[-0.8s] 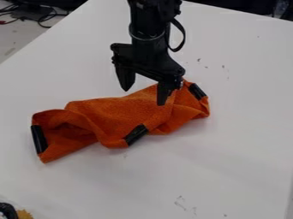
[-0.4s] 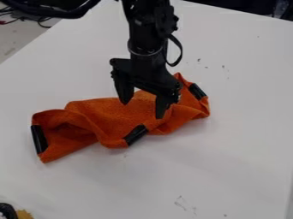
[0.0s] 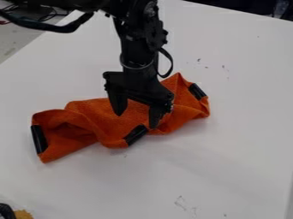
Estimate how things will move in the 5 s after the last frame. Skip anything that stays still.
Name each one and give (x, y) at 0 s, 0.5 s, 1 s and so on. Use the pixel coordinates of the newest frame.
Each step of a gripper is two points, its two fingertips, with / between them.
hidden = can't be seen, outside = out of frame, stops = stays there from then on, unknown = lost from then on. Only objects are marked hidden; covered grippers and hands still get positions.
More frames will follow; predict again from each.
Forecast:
orange cloth with black tape: (123, 118) (123, 118) (123, 118) (123, 118) (124, 118) (126, 117) (128, 111) (131, 104) (135, 97) (131, 91) (128, 89)
black robot gripper: (119, 116)/(152, 128) (115, 128)/(149, 139) (111, 141)/(146, 151) (118, 139)/(141, 147) (125, 134)/(139, 139) (131, 121)/(140, 125) (128, 106)/(135, 109) (123, 90)/(129, 93) (118, 74)/(123, 76) (112, 58)/(125, 66) (103, 39)/(121, 51)

